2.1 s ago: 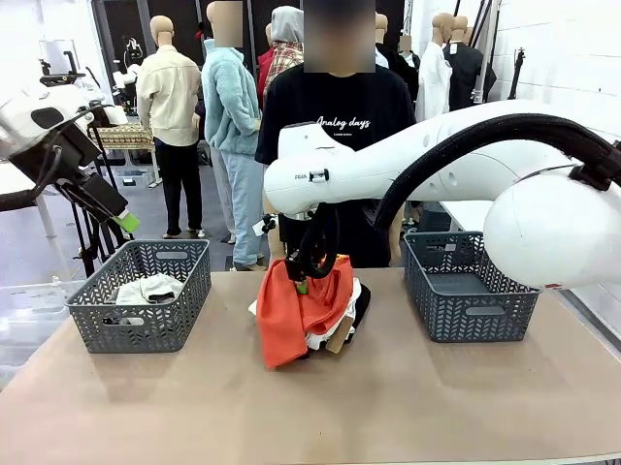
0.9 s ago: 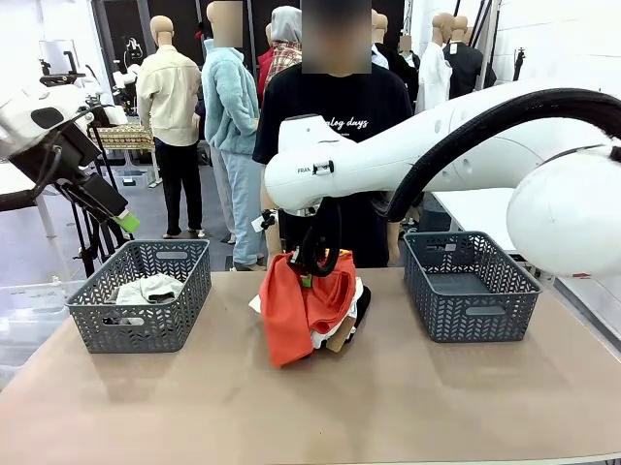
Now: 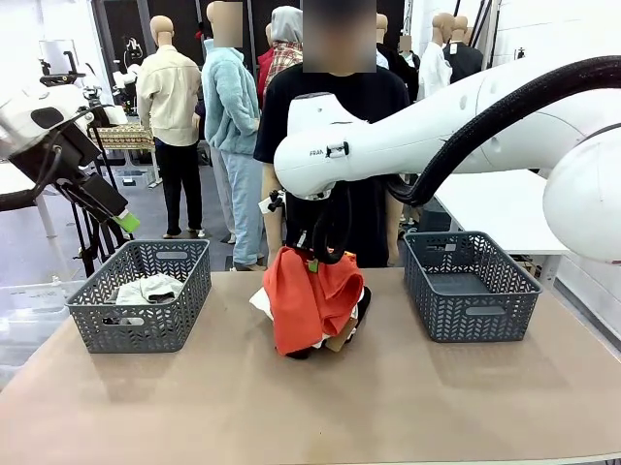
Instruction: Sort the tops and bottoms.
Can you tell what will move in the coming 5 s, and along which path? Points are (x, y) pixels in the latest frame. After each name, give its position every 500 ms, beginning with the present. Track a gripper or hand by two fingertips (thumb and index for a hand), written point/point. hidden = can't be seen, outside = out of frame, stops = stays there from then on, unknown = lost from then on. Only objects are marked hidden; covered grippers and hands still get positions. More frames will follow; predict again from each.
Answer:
orange sweatshirt: (310, 297) (310, 300) (310, 300) (310, 301) (310, 303) (309, 304) (310, 300) (312, 298) (314, 297) (326, 272) (336, 240)
robot's right gripper: (315, 269)/(314, 270) (322, 255)/(309, 265) (312, 243)/(287, 259) (315, 259)/(290, 276) (315, 270)/(290, 286) (314, 276)/(294, 288) (310, 281)/(303, 285) (309, 282)/(307, 283) (313, 278)/(311, 279) (316, 256)/(314, 257) (346, 185)/(343, 186)

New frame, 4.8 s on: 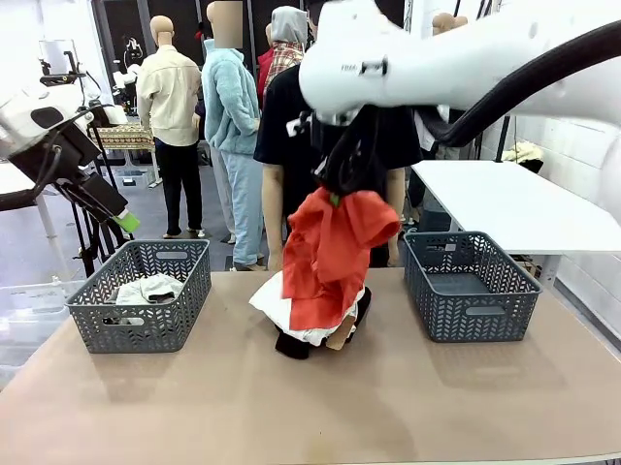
orange sweatshirt: (335, 254) (337, 234) (339, 224) (344, 207) stops
hand on the left: (281, 269)/(276, 279) (280, 269)/(274, 279) (282, 267)/(276, 277) (286, 264)/(280, 274) (286, 264)/(279, 273) (242, 245)/(231, 252) (172, 199)/(160, 207) (165, 209)/(156, 230) (163, 218)/(154, 241) (165, 214)/(157, 237) (170, 209)/(161, 231)
hand on the right: (389, 263)/(393, 270) (388, 263)/(392, 270) (387, 263)/(391, 270) (387, 263)/(391, 270) (388, 263)/(392, 270) (389, 263)/(394, 270) (385, 263)/(390, 270) (374, 259)/(377, 267) stops
robot's right gripper: (337, 204)/(335, 205) (346, 178)/(344, 179) (347, 178)/(345, 179) (358, 145)/(355, 146) (357, 151)/(354, 152) stops

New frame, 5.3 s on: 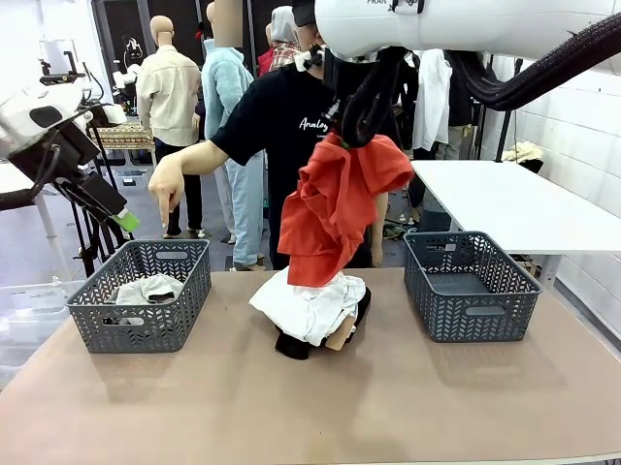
orange sweatshirt: (338, 205) (257, 157) (251, 158) (222, 172) (163, 218) (147, 245) (146, 254) (146, 259) (144, 265) (139, 271) (139, 271)
hand on the left: (173, 207)/(165, 228) (172, 199)/(163, 219) (168, 199)/(158, 219) (165, 199)/(156, 219) (210, 199)/(203, 213) (253, 251)/(247, 260) (266, 266)/(260, 275) (266, 265)/(261, 275) (266, 264)/(261, 274) outside outside
robot's left gripper: (133, 227)/(107, 218) (89, 227)/(63, 215) (61, 237)/(33, 225) (66, 237)/(38, 225) stops
robot's right gripper: (349, 148)/(347, 149) (273, 96)/(271, 97) (258, 93)/(256, 95) (241, 105)/(239, 106) (172, 154)/(170, 155) (154, 186)/(153, 188) (155, 201)/(154, 202) (155, 198)/(154, 200) (161, 223)/(160, 225) (151, 248)/(149, 251) (159, 224)/(149, 238)

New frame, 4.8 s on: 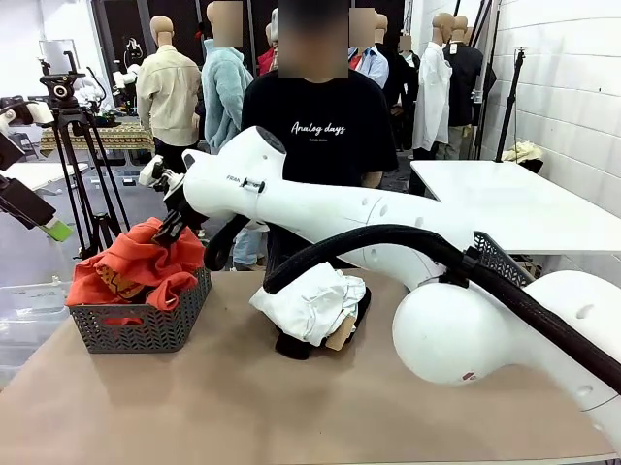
robot's right gripper: (156, 235)/(151, 244) (154, 214)/(140, 234) (160, 201)/(145, 223) (159, 202)/(144, 224) (159, 202)/(144, 224) (160, 201)/(145, 223) (198, 159)/(181, 177) (233, 149)/(208, 159) (237, 148)/(210, 157) (270, 157)/(242, 159) (342, 201)/(309, 196)

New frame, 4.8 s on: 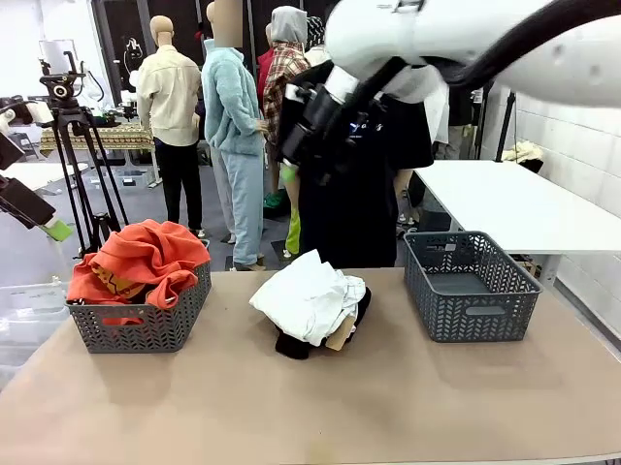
robot's left gripper: (65, 236)/(38, 224) (66, 236)/(38, 224) (65, 236)/(38, 224) (67, 236)/(40, 224) (160, 236)/(135, 221) (181, 235)/(156, 221) (248, 270)/(223, 257) (302, 265)/(280, 245) (306, 269)/(285, 248) (316, 297)/(296, 273) (320, 302)/(300, 277)
robot's right gripper: (314, 181)/(283, 177) (329, 193)/(297, 189) (366, 201)/(333, 198) (416, 212)/(381, 205) (408, 211)/(373, 204) stops

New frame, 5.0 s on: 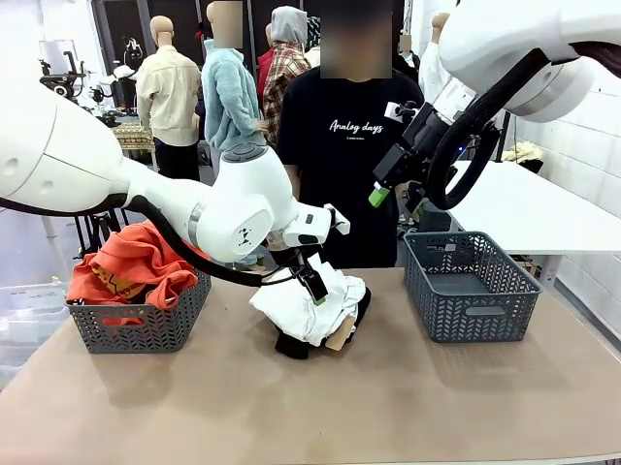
robot's left gripper: (320, 302)/(300, 277) (328, 298)/(307, 273) (325, 299)/(304, 275) (326, 292)/(305, 269) (325, 290)/(303, 269) (326, 292)/(304, 271) (326, 297)/(304, 278) (323, 300)/(303, 282) (320, 304)/(310, 296) (316, 298)/(315, 297) (313, 284)/(312, 283)
robot's right gripper: (408, 211)/(374, 204) (408, 211)/(374, 204) (408, 211)/(374, 204) (450, 209)/(412, 204) (459, 226)/(421, 220) stops

